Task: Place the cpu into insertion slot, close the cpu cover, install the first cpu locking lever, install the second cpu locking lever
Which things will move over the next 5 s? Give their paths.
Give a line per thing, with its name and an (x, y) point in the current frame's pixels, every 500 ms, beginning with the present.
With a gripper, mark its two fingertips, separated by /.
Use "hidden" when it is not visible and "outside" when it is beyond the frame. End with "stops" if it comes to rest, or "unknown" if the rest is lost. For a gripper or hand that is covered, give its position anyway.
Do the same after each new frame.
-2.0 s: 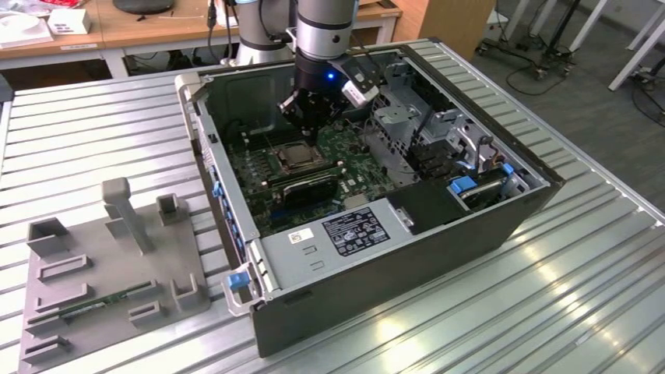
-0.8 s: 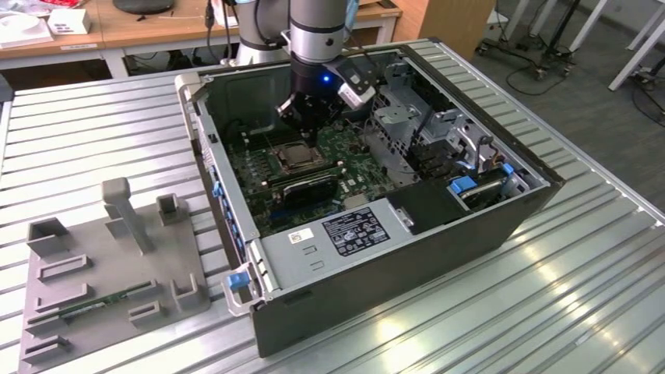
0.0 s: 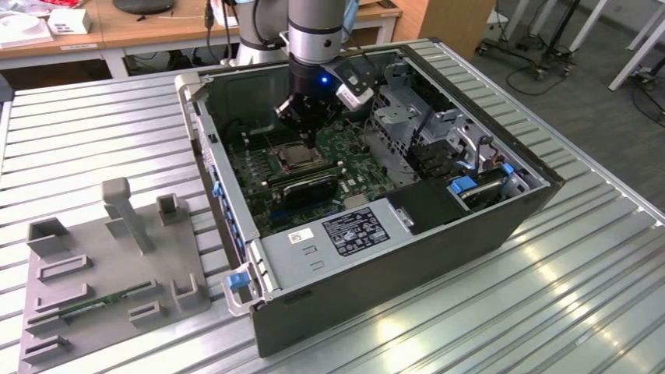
metal cpu locking lever: (311, 152) (311, 152) (309, 152) (306, 153) (303, 155) (301, 157) stops
gripper: (310, 147)/(310, 147) (310, 147)/(310, 147) (307, 148)/(307, 148) (301, 150)/(301, 151) (294, 153)/(294, 153) (292, 154)/(291, 154) (289, 156)/(289, 156) stops

